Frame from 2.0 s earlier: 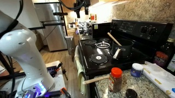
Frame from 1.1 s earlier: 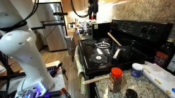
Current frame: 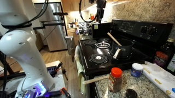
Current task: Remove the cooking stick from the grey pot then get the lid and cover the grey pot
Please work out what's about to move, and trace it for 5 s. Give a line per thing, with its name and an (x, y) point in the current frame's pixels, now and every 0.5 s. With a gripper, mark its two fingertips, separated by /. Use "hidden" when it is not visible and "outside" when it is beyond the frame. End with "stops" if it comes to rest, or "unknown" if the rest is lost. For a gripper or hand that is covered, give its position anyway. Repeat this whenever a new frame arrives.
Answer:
gripper: (99, 23)/(97, 22) (99, 29)/(100, 26) (102, 32)/(106, 28) (105, 33)/(109, 30) (106, 33)/(111, 30) stops

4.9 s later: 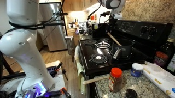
wooden cooking spoon: (118, 43) (118, 43) (118, 43) (119, 41) (119, 39) (118, 37) (115, 39) (115, 38) (110, 35) (108, 34) (107, 36)
gripper: (106, 34)/(110, 31) (107, 36)/(111, 33) (109, 37)/(112, 35) (110, 37)/(111, 36) (109, 34)/(110, 34) (106, 32)/(107, 31) (102, 36)/(103, 35) (102, 34)/(103, 34) (100, 33)/(100, 32) (95, 35)/(95, 34) (95, 37)/(95, 36)

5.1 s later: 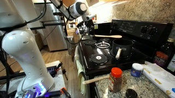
wooden cooking spoon: (107, 36) (102, 43) (100, 38) (98, 43) (97, 47) (97, 51) (97, 52) stops
gripper: (95, 38)/(95, 37) (91, 48)/(90, 48) (90, 46)/(90, 45) (88, 52)/(87, 51) (88, 52)/(87, 51) (86, 55)/(86, 54) (87, 55)/(86, 54) (88, 53)/(86, 50) (86, 52)/(85, 49) (82, 53)/(80, 49) (82, 51)/(80, 48)

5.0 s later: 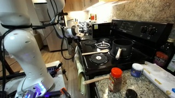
gripper: (82, 51)/(80, 48) (83, 37)/(82, 35) (85, 34)/(83, 33) (91, 29)/(89, 28) (101, 33)/(97, 32) (101, 33)/(97, 33) (103, 37)/(97, 36) (103, 38)/(97, 37) (104, 40)/(98, 40) (107, 42)/(100, 43) (107, 42)/(101, 43)

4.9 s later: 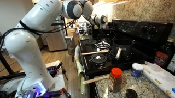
glass lid with metal rim: (103, 45) (103, 45) (103, 43) (104, 36) (108, 29) (112, 28) (114, 34) (114, 37) (119, 36) (121, 38) (122, 40)
gripper: (107, 42)/(101, 43) (106, 43)/(102, 43) (104, 42)/(103, 42) (105, 35)/(103, 35) (108, 25)/(107, 25) (113, 25)/(111, 25) (115, 31)/(113, 30) (116, 34)/(114, 33) (120, 33)/(119, 33) (122, 35)/(121, 34) (123, 37)/(122, 36)

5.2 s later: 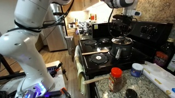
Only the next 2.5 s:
gripper: (123, 38)/(122, 37) (124, 38)/(122, 37) (125, 34)/(120, 32) (119, 28)/(112, 27) (109, 29)/(104, 27) (97, 26)/(93, 25)

